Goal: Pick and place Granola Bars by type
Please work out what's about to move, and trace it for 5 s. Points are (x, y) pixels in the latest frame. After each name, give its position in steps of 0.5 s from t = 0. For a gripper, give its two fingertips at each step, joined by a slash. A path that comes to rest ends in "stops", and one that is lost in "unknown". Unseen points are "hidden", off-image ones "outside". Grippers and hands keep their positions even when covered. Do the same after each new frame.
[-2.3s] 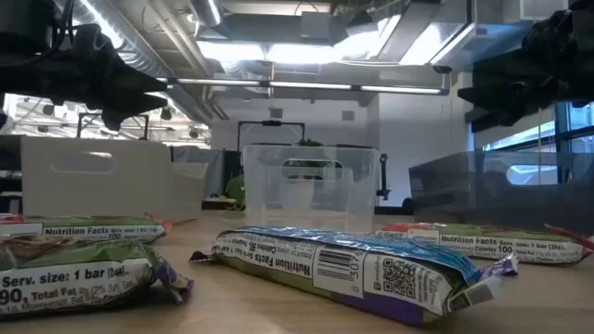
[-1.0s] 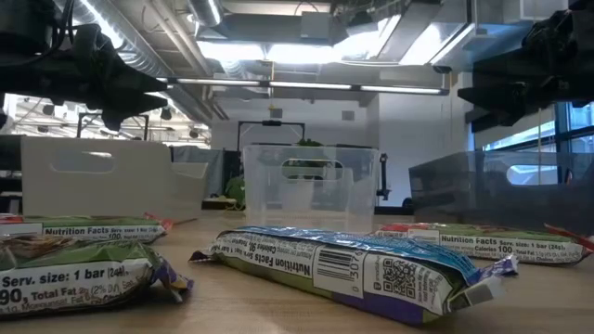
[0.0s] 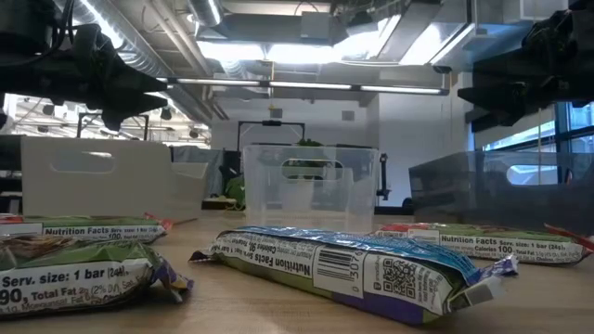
robot's right gripper: (465, 65)/(452, 90) (465, 65)/(452, 90) (464, 62)/(452, 90) (467, 32)/(454, 69) (466, 26)/(462, 52) outside outside outside outside outside outside

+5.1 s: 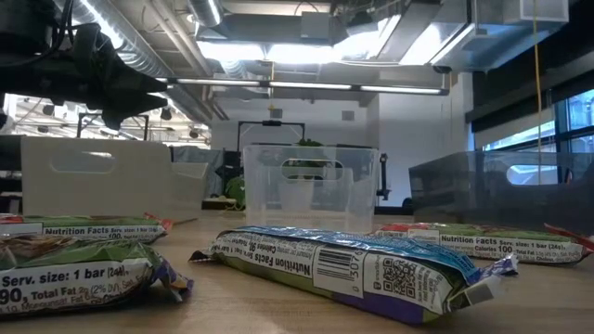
red-ended granola bar: hidden hidden hidden (473, 71) (469, 125) (468, 163) (472, 179) (474, 185) (477, 207) (478, 221) (478, 221)
robot's left gripper: (167, 102)/(165, 89) (167, 102)/(165, 89) (167, 102)/(165, 89) (167, 99)/(166, 86) (167, 100)/(166, 86) (167, 100)/(166, 86) (167, 100)/(166, 86) (167, 100)/(166, 86) (167, 100)/(166, 86) (164, 53)/(160, 38) (175, 28)/(166, 8)
robot's right gripper: outside outside outside (445, 66)/(454, 76) (440, 128)/(453, 131) (449, 164)/(462, 164) (457, 178)/(470, 177) (459, 178)/(472, 177) (456, 179)/(476, 177) (451, 90)/(466, 100) (441, 40)/(443, 66)

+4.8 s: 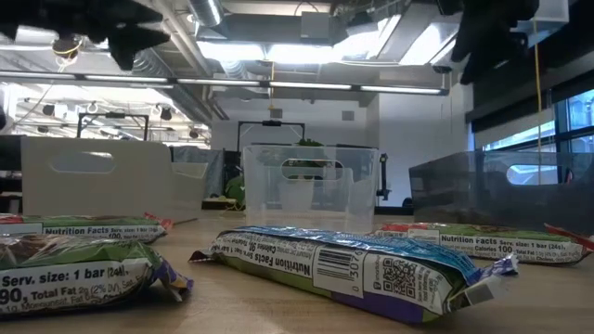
orange-ended granola bar: hidden hidden hidden hidden hidden hidden hidden hidden hidden (48, 119) (110, 58)
robot's left gripper: (170, 37)/(162, 19) (166, 44)/(163, 23) (73, 55)/(78, 33) outside outside outside outside outside outside (18, 89)/(29, 86) (145, 89)/(153, 88)
robot's right gripper: (447, 56)/(456, 78) (474, 55)/(473, 79) (501, 89)/(497, 108) (501, 88)/(496, 108) (497, 83)/(492, 104) (502, 82)/(496, 104) (503, 82)/(496, 104) (503, 82)/(496, 104) (504, 84)/(497, 105) (504, 83)/(496, 105) (501, 80)/(495, 103)

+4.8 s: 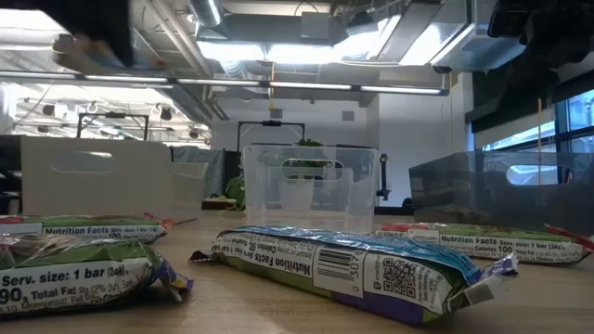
robot's left gripper: (122, 71)/(131, 68) (150, 104)/(158, 104) (124, 144)/(133, 145) (124, 177)/(133, 177) (132, 174)/(141, 174) (128, 173)/(148, 174) (185, 119)/(203, 117) (185, 117)/(199, 115) (182, 90)/(191, 87) (150, 49)/(152, 40) (143, 40)/(143, 29)
robot's right gripper: (502, 81)/(495, 103) (500, 80)/(496, 103) (500, 80)/(496, 103) (500, 80)/(496, 103) (500, 80)/(496, 103) (501, 80)/(496, 103) (491, 61)/(490, 89) (451, 5)/(454, 39) (460, 19)/(455, 55) (474, 126)/(468, 147) (390, 66)/(393, 120)

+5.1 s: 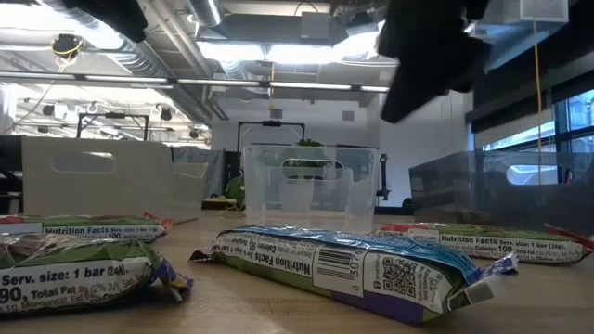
blue and purple granola bar: (353, 272) (353, 272) (353, 272) (346, 265) (338, 259) (331, 252) (326, 197) (320, 142) (315, 163) (312, 192) (311, 213)
robot's right gripper: (368, 46)/(376, 108) (311, 9)/(324, 85) (269, 56)/(300, 124) (274, 236)/(305, 242) (319, 265)/(328, 255) (324, 265)/(329, 258) (342, 127)/(347, 140) (301, 108)/(316, 116) (298, 163)/(313, 168) (299, 175)/(314, 178) (297, 173)/(317, 178)

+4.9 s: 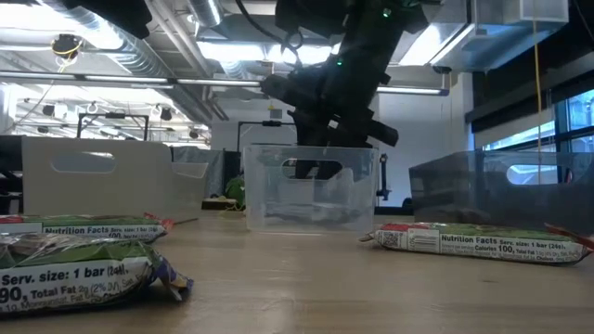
red and green granola bar: (483, 243) (483, 243) (483, 243) (483, 243) (483, 243) (486, 241) (490, 213) (488, 88) (486, 91) (488, 140) (492, 194)
robot's left gripper: (147, 36)/(148, 23) (147, 36)/(148, 23) (158, 30)/(160, 19) (159, 29)/(162, 17) (159, 29)/(162, 17) (159, 29)/(162, 17) (159, 29)/(161, 17) (146, 35)/(146, 22) stops
robot's right gripper: (297, 174)/(316, 178) (322, 102)/(335, 117) (421, 85)/(427, 104) (404, 135)/(419, 147) (447, 244)/(447, 230) (453, 254)/(452, 244) (450, 220)/(449, 217) (453, 71)/(455, 78) (458, 79)/(467, 78) (463, 175)/(473, 174) (467, 191)/(478, 189)

